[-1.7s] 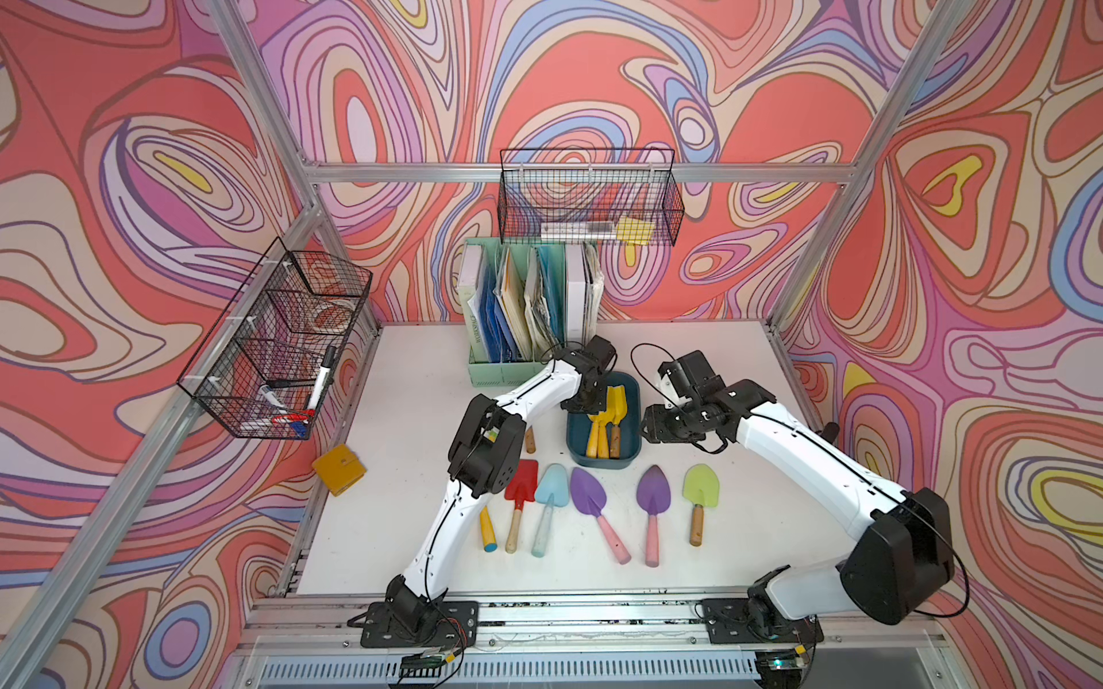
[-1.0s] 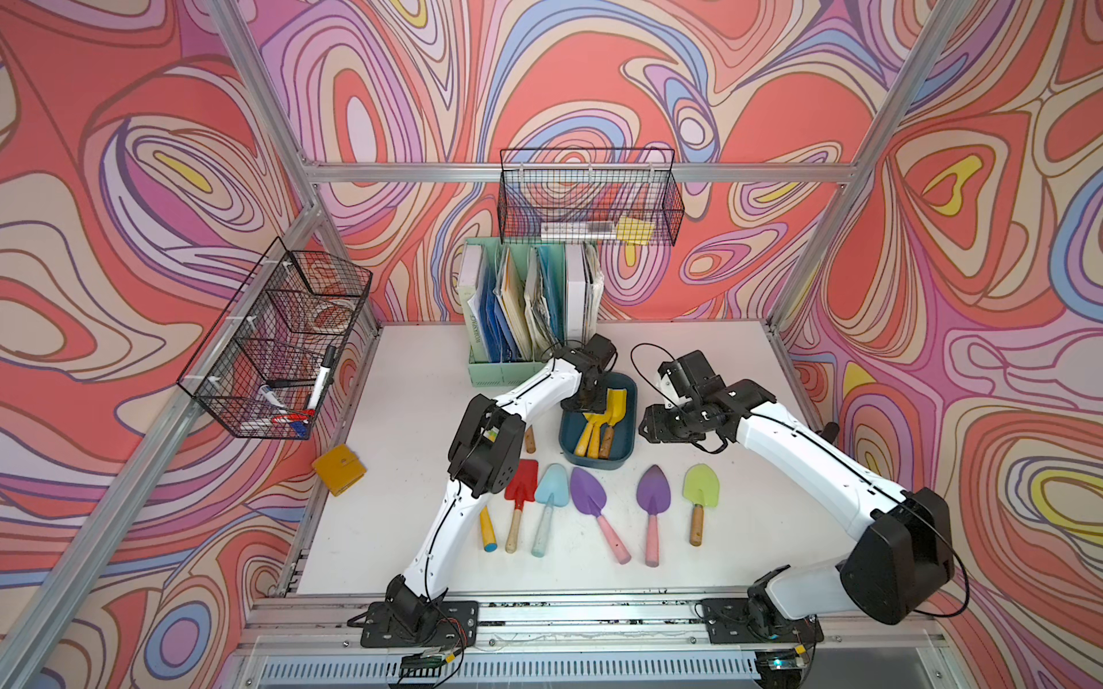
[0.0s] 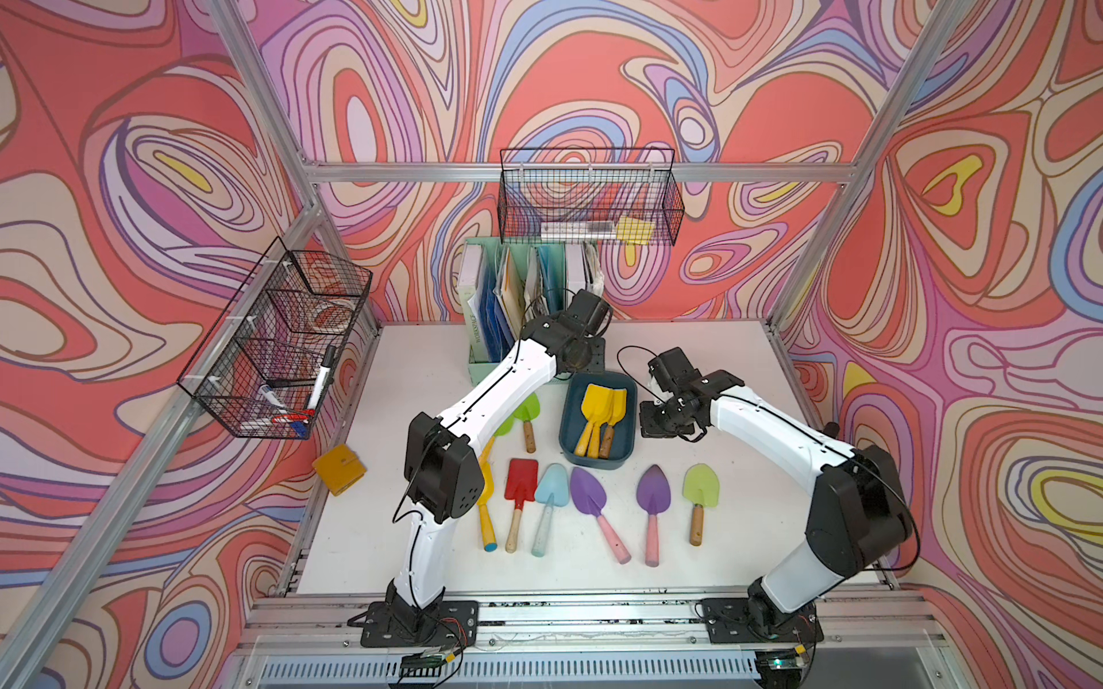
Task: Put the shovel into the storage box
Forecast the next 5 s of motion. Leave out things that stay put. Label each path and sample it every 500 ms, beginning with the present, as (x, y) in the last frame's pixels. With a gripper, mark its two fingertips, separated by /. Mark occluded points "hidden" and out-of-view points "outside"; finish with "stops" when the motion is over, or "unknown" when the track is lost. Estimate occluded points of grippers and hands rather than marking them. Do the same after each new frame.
light green shovel with wooden handle: (700, 503) (700, 503) (700, 503) (700, 503) (700, 503) (700, 503) (700, 503) (700, 503) (697, 492) (694, 479) (691, 465)
robot's left gripper: (576, 360)/(599, 361) (549, 401)/(556, 401) (552, 421)/(553, 421) (564, 424)/(566, 424) (554, 408)/(568, 409) (547, 400)/(577, 402) (565, 421)/(596, 423) (573, 430)/(604, 431) (574, 431)/(605, 432) (575, 431)/(606, 433) (594, 430)/(623, 430)
robot's right gripper: (647, 429)/(650, 429) (648, 410)/(650, 411) (638, 403)/(640, 404) (634, 394)/(636, 394) (648, 401)/(651, 401) (689, 434)/(717, 440) (693, 499)/(724, 509) (689, 521)/(718, 533) (686, 527)/(709, 537) (691, 530)/(703, 535) (683, 487)/(696, 491)

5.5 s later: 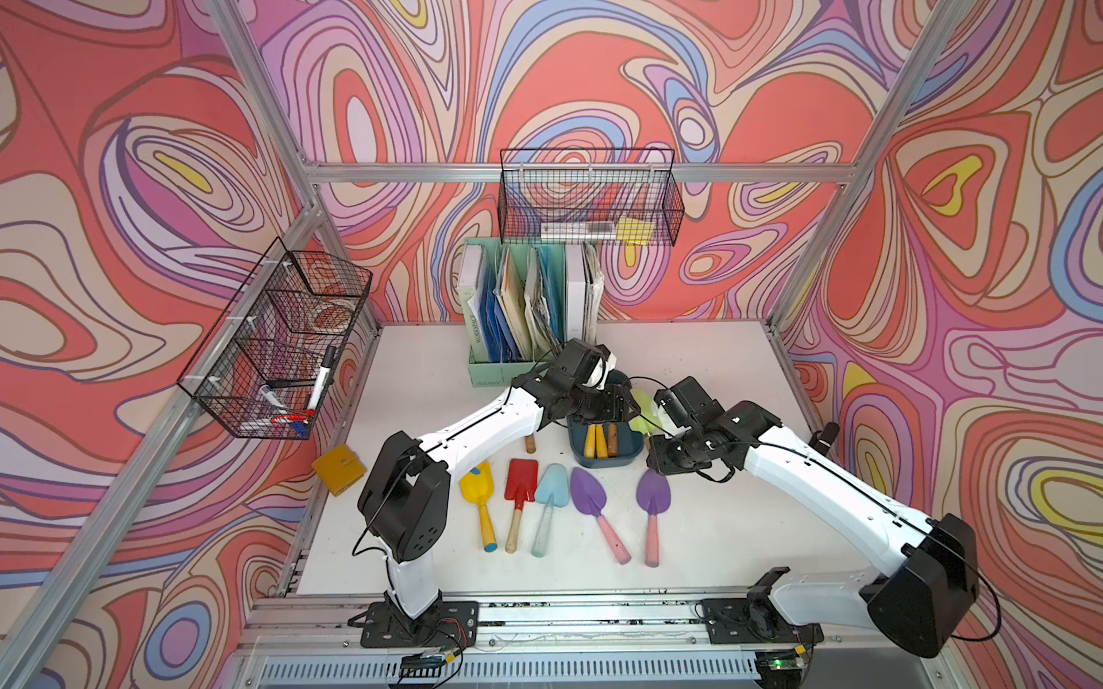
light green shovel with wooden handle: (653, 425) (643, 420) (643, 415) (617, 422) (607, 410) (607, 413) (608, 417) stops
robot's left gripper: (616, 414)/(641, 412) (621, 414)/(633, 413) (631, 406)/(632, 406) (607, 407)/(609, 407) (597, 396)/(599, 396) (598, 399)/(599, 399) (597, 403)/(598, 403) (594, 404)/(599, 403) (591, 402)/(598, 401) (589, 405)/(596, 404) (587, 392)/(604, 391)
robot's right gripper: (650, 463)/(661, 462) (639, 458)/(650, 457) (638, 456)/(649, 455) (631, 453)/(653, 451) (633, 454)/(655, 452) (633, 456)/(656, 454) (633, 458)/(656, 456) (634, 460)/(656, 458) (633, 461)/(655, 458) (634, 461)/(656, 459) (654, 475)/(678, 478)

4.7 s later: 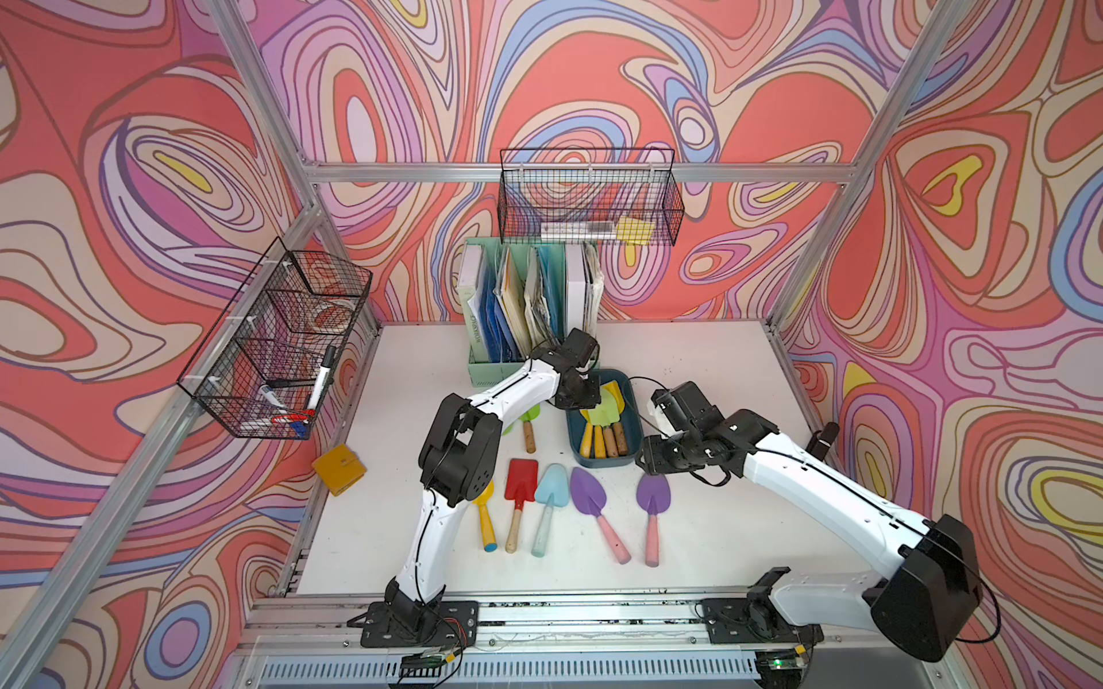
purple shovel with pink handle: (653, 513) (653, 513) (653, 513) (650, 513) (653, 513) (659, 502) (661, 475) (658, 450) (654, 431) (642, 426) (634, 425)
robot's left gripper: (590, 404)/(597, 404) (581, 381)/(604, 379) (578, 405)/(605, 405) (578, 406)/(605, 406) (579, 407)/(606, 407) (588, 407)/(615, 406) (601, 407)/(625, 406) (613, 410)/(632, 409) (601, 406)/(622, 405) (605, 405)/(627, 402) (614, 404)/(626, 403)
robot's right gripper: (638, 461)/(660, 459) (659, 497)/(684, 502) (637, 532)/(662, 536) (637, 537)/(661, 542) (646, 539)/(658, 542) (654, 533)/(667, 536) (668, 502)/(681, 503) (650, 475)/(663, 473) (657, 460)/(670, 459) (644, 457)/(656, 456) (631, 454)/(643, 452)

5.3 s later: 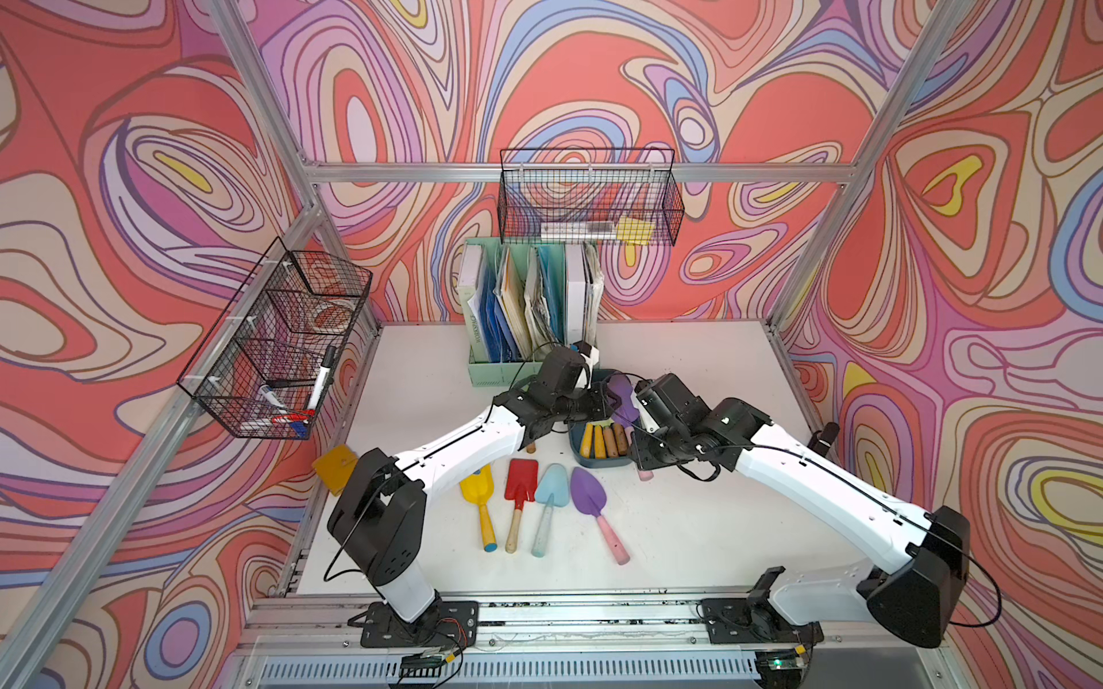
purple shovel with pink handle: (631, 425) (629, 424) (603, 413) (601, 413) (599, 410) (596, 411) (595, 413) stops
robot's left gripper: (617, 404)/(622, 403) (617, 403)/(618, 403) (593, 391)/(594, 391) (591, 394)/(593, 394) (594, 387)/(596, 387) (590, 391)/(592, 391) (590, 392)/(592, 392) (591, 395)/(594, 395) (585, 405)/(591, 405) (580, 402)/(596, 403) (573, 397)/(594, 399)

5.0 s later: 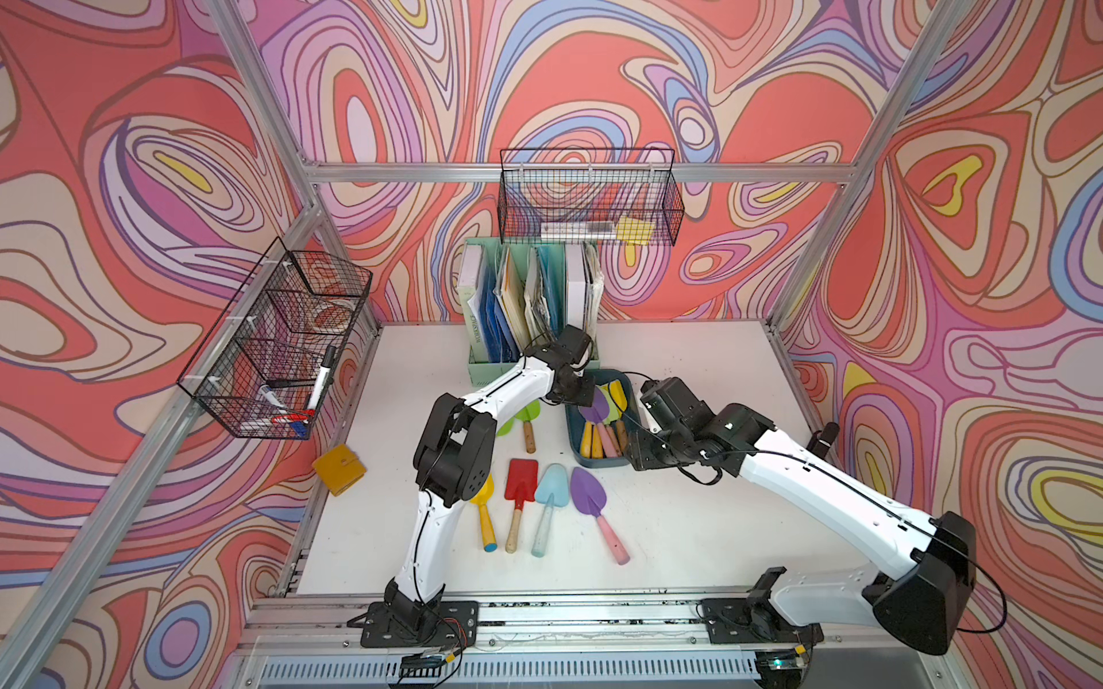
purple shovel with pink handle: (598, 513) (598, 513) (598, 513) (598, 513) (598, 513) (599, 512) (604, 499) (611, 460) (611, 429) (606, 422) (605, 420)
robot's left gripper: (574, 397)/(593, 399) (568, 381)/(595, 383) (559, 394)/(587, 393) (551, 396)/(579, 395) (551, 394)/(580, 392) (552, 393)/(580, 391) (552, 394)/(580, 391) (563, 395)/(588, 392) (577, 394)/(600, 389) (583, 395)/(597, 392) (588, 394)/(591, 393)
robot's right gripper: (627, 453)/(651, 451) (624, 477)/(649, 472) (603, 536)/(627, 526) (603, 549)/(628, 541) (608, 549)/(620, 546) (608, 546)/(620, 543) (612, 536)/(624, 532) (623, 482)/(635, 480) (617, 466)/(628, 463) (611, 458)/(622, 455) (609, 455)/(621, 452)

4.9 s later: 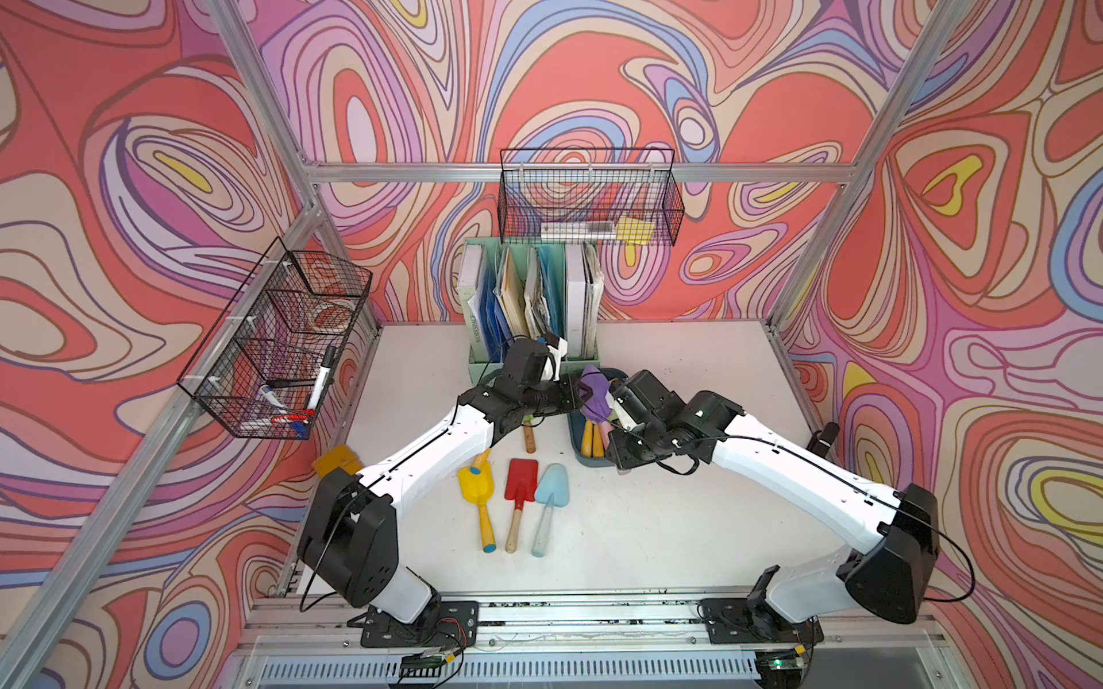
robot's left gripper: (588, 394)/(592, 393) (590, 394)/(592, 394) (592, 401)/(593, 400) (599, 383)/(601, 383) (599, 380)/(601, 379) (603, 386)/(604, 386) (604, 390)/(606, 390) (599, 393)/(611, 391) (592, 390)/(611, 387) (566, 379)/(590, 378) (535, 482)/(562, 488)
robot's right gripper: (610, 455)/(621, 452) (606, 454)/(625, 450) (615, 446)/(638, 442) (625, 455)/(649, 452) (629, 455)/(652, 453) (628, 455)/(651, 453) (627, 455)/(650, 453) (626, 455)/(650, 453) (625, 456)/(649, 454) (631, 450)/(654, 449) (640, 438)/(662, 439)

